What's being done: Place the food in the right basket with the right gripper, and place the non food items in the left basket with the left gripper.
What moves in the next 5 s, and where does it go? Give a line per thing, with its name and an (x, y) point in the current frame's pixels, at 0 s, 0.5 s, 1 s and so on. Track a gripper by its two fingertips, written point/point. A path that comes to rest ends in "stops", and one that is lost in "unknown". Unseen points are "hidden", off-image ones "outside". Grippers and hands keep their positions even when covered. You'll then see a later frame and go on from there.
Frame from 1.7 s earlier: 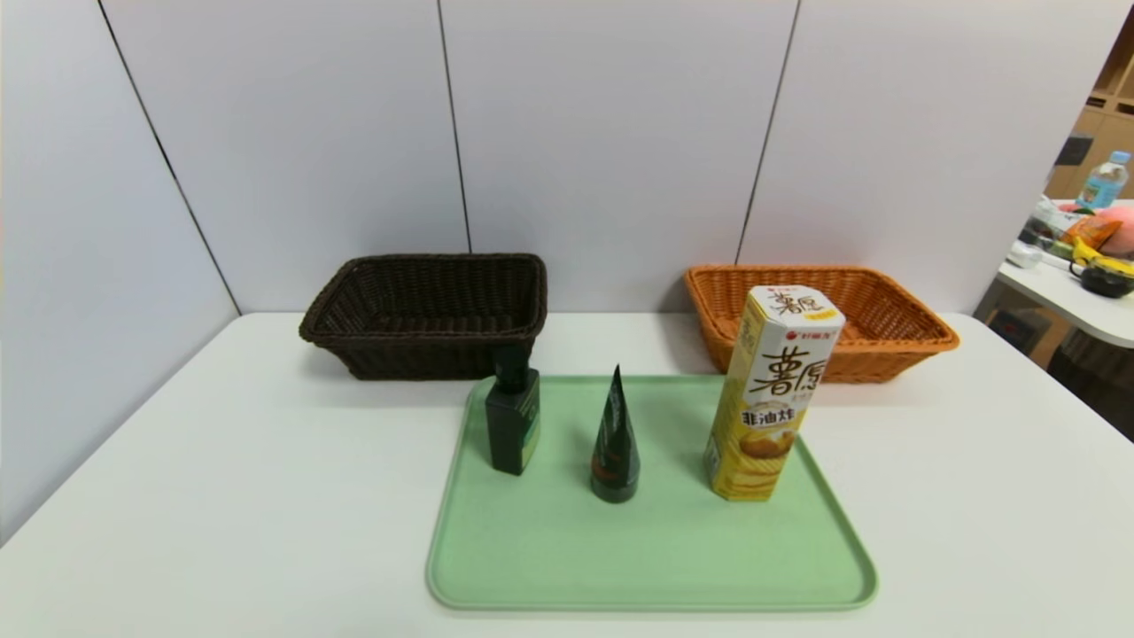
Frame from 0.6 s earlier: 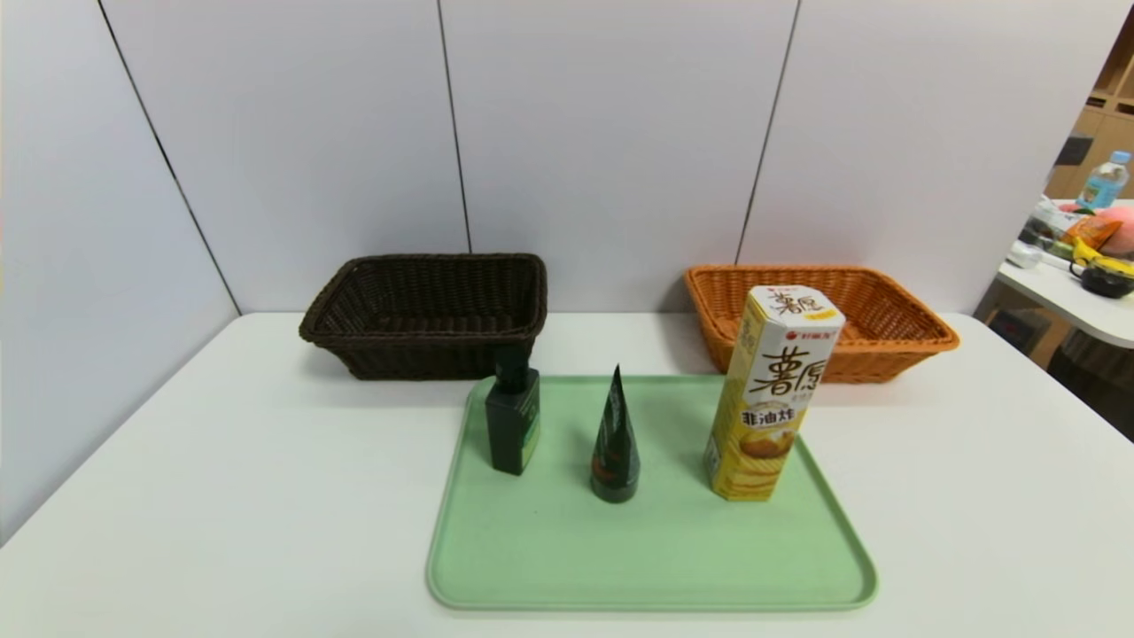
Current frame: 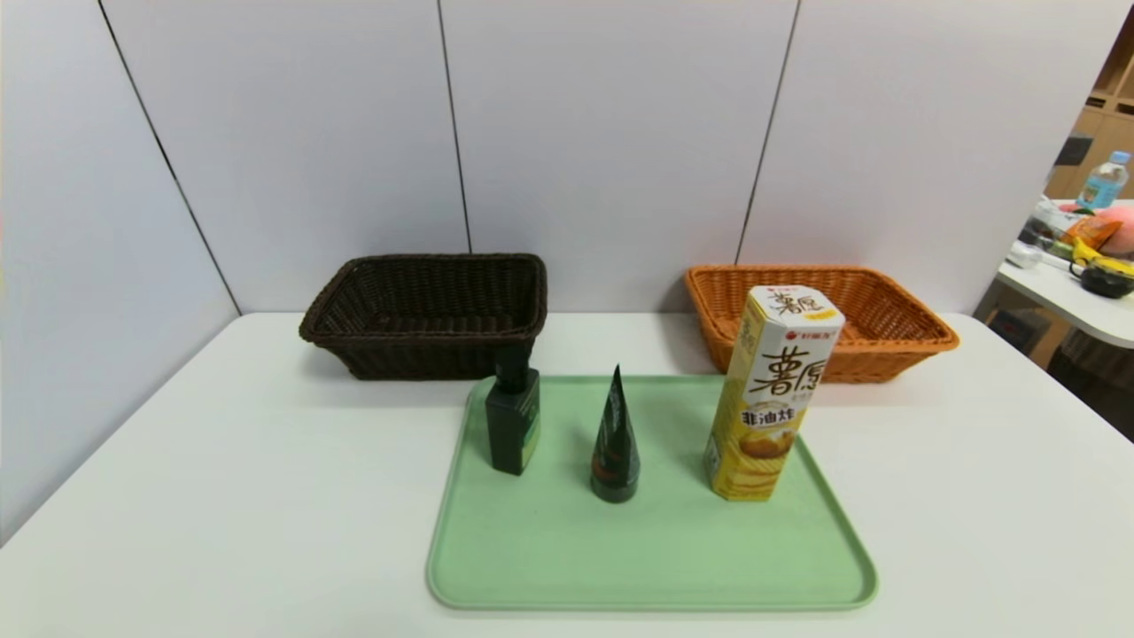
robot's left gripper: outside outside/(74, 503) (124, 420)/(207, 488) (310, 399)/(376, 475) (429, 403)/(492, 478) (440, 427)/(501, 502) (457, 411)/(518, 481) (456, 388)/(528, 442) (461, 414)/(541, 456) (483, 394)/(564, 431) (491, 387)/(568, 419)
robot's right gripper: outside outside (1028, 496)/(1116, 459) (1004, 480)/(1089, 438) (993, 470)/(1077, 430) (961, 484)/(1032, 431) (938, 487)/(1004, 429) (937, 489)/(1003, 431) stops

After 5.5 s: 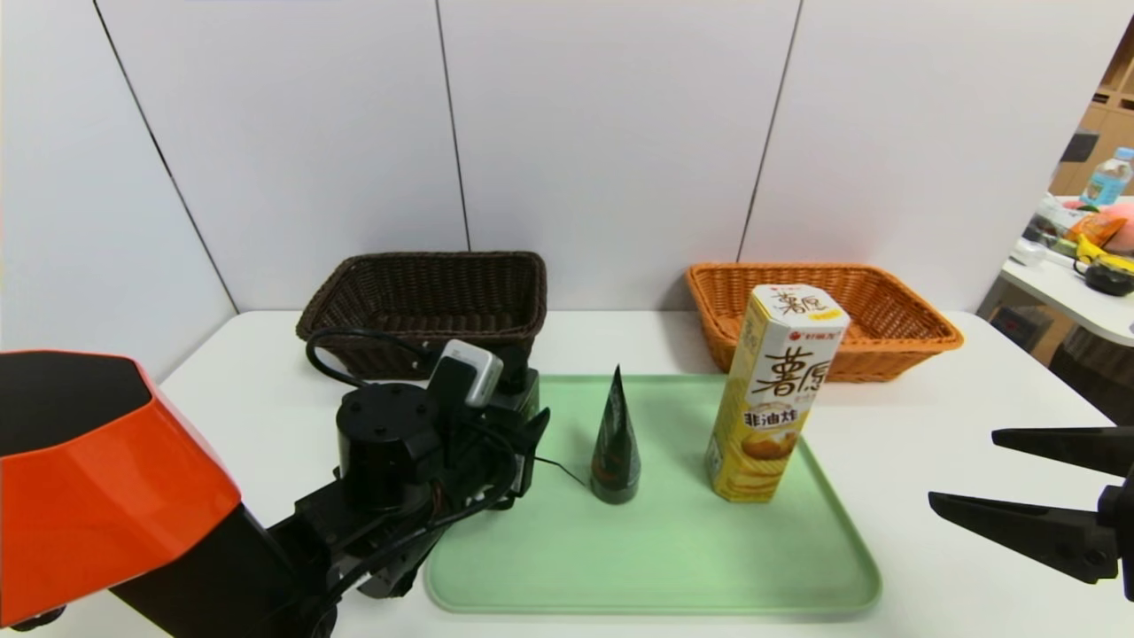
dark green pump bottle: (512, 413) (516, 411) (478, 353) (439, 290) (383, 237) (361, 232) (385, 263) (396, 282) (397, 289) (395, 302) (395, 303)
robot's left gripper: (504, 394)/(546, 411) (511, 397)/(536, 408) (502, 386)/(529, 398) (453, 303)/(482, 313) (358, 211)/(385, 215) (357, 225)/(380, 227) (383, 260)/(404, 262) (393, 275)/(413, 278) (395, 278)/(415, 280) (381, 271)/(424, 276) (352, 241)/(412, 250)

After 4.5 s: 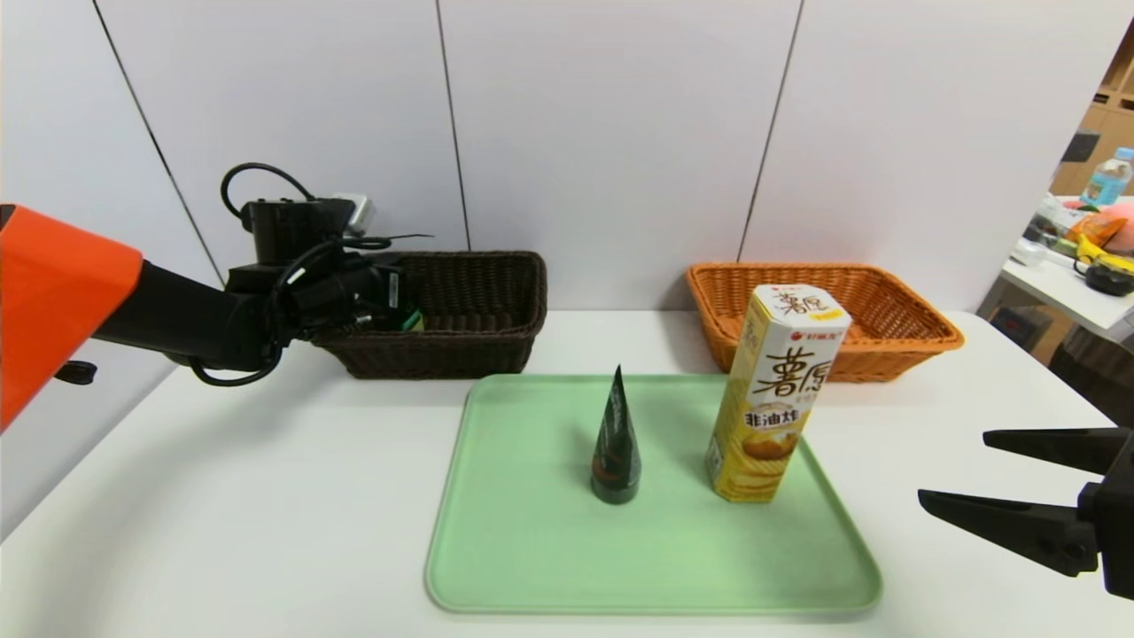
robot's left gripper: (380, 270)/(424, 275) (350, 239)/(411, 249) (365, 248)/(438, 266) (491, 379)/(572, 447) (550, 456)/(643, 546) (586, 436)/(681, 507) (591, 418)/(683, 473) (586, 410)/(674, 456) (584, 403)/(671, 445) (580, 400)/(666, 441) (601, 410)/(639, 428)

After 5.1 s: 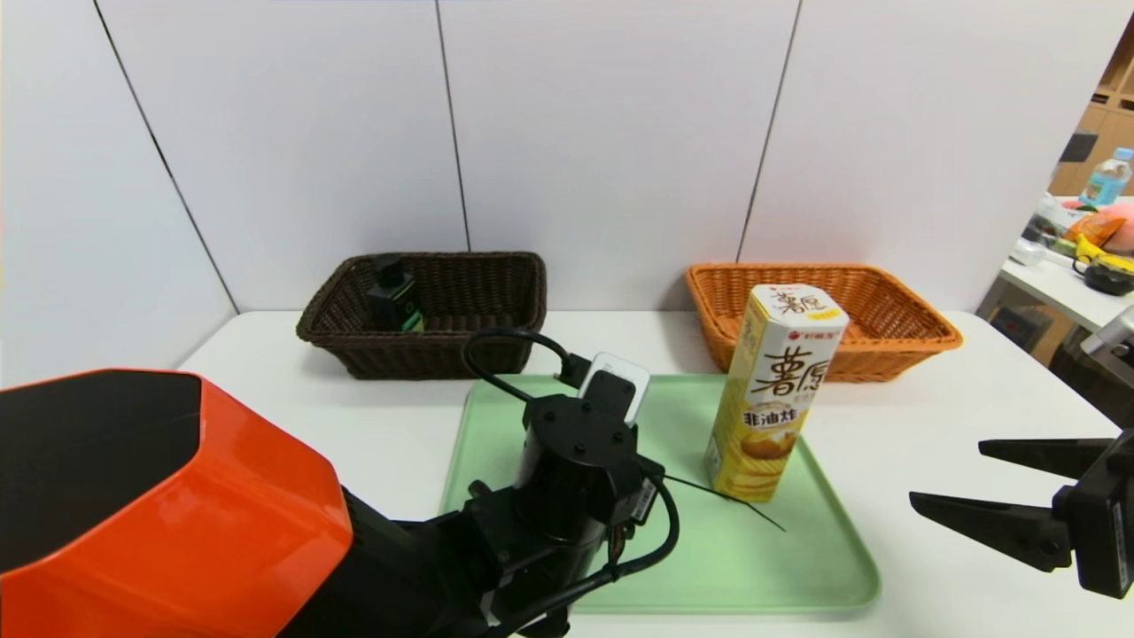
black squeeze tube: hidden hidden hidden (465, 268) (452, 242) (458, 262) (466, 280) (466, 281) (463, 277) (462, 278) (462, 292)
robot's left gripper: (607, 412)/(633, 425) (606, 401)/(621, 408) (542, 328)/(558, 333) (441, 240)/(456, 242) (444, 223)/(456, 224) (464, 250)/(476, 252) (471, 272)/(482, 274) stops

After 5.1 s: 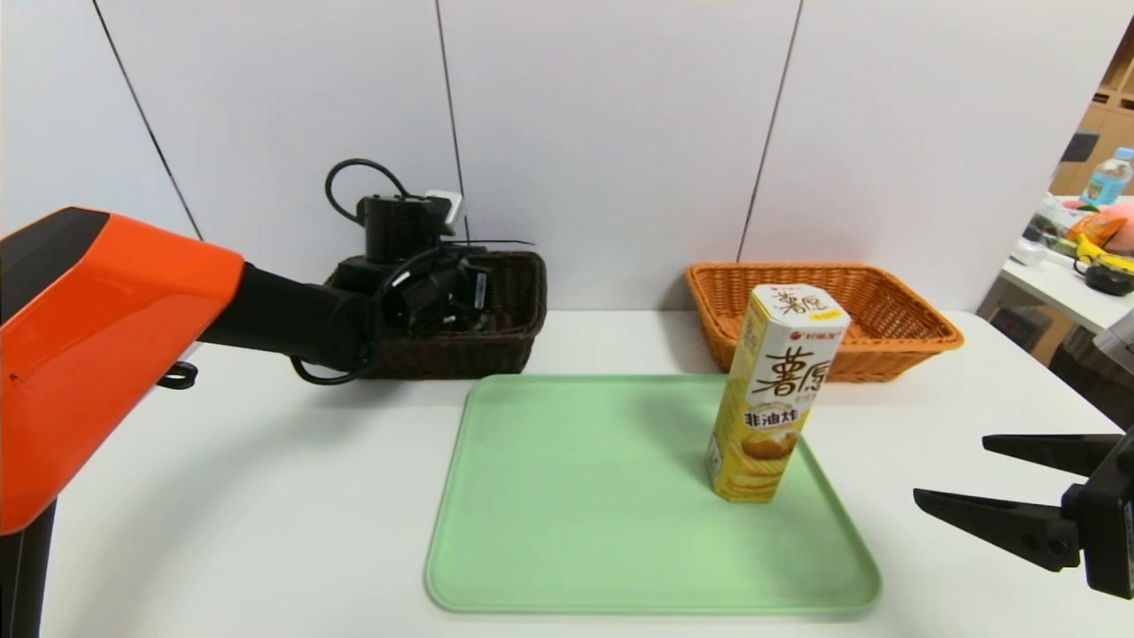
robot's left gripper: (464, 269)/(488, 273) (452, 261)/(501, 269) (422, 189)/(490, 199) (380, 265)/(459, 282) (373, 383)/(458, 420) (400, 389)/(486, 438) (405, 392)/(490, 441) (407, 395)/(492, 444) stops
robot's right gripper: (917, 487)/(985, 437) (917, 488)/(984, 438) (922, 486)/(990, 435) (934, 504)/(1002, 450) (934, 503)/(1003, 449) (895, 418)/(966, 379) (834, 401)/(899, 356) (767, 376)/(838, 336) (741, 364)/(813, 327) (728, 372)/(800, 336) (740, 368)/(789, 345)

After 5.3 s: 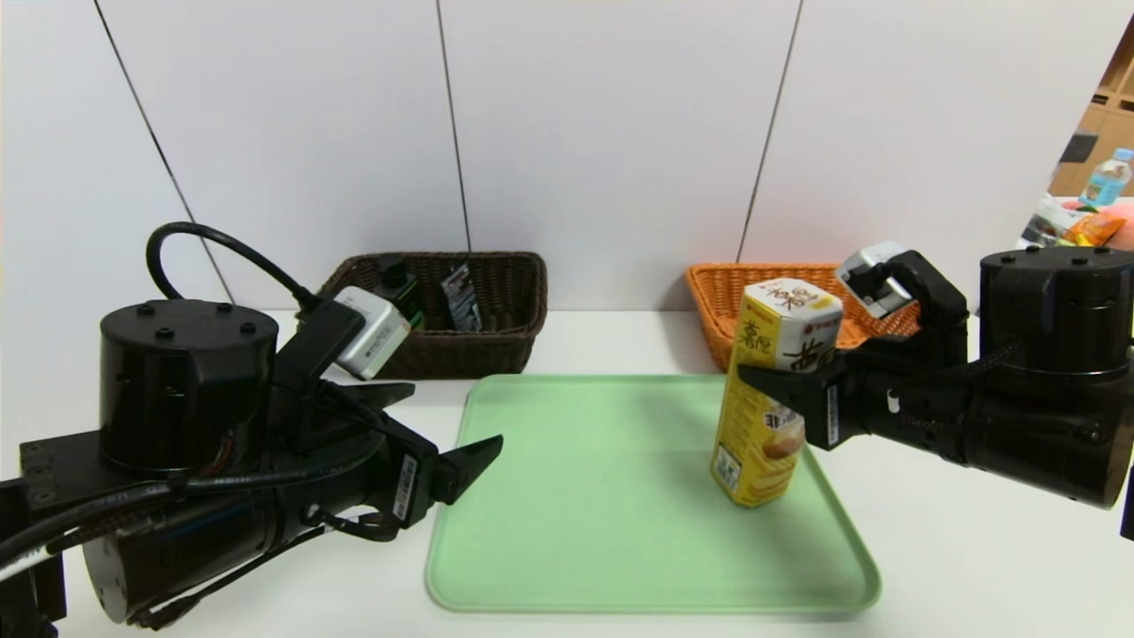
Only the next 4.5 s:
yellow potato chip box: (773, 392) (778, 362) (804, 279) (838, 225) (837, 232) (835, 240) (834, 249) (832, 259) (830, 269) (829, 273)
robot's left gripper: (414, 392)/(498, 439) (414, 389)/(498, 436) (413, 389)/(498, 435) (414, 388)/(498, 434) (416, 382)/(501, 427) (412, 379)/(496, 422) (412, 381)/(496, 423) (414, 381)/(498, 423) (415, 378)/(498, 419) (403, 366)/(488, 405)
robot's right gripper: (748, 365)/(781, 349) (750, 329)/(785, 314) (771, 253)/(809, 240) (821, 184)/(861, 178) (835, 191)/(873, 187) (827, 209)/(862, 205) (816, 233)/(849, 230) (817, 241)/(850, 237) (807, 236)/(863, 231) (822, 225)/(890, 221)

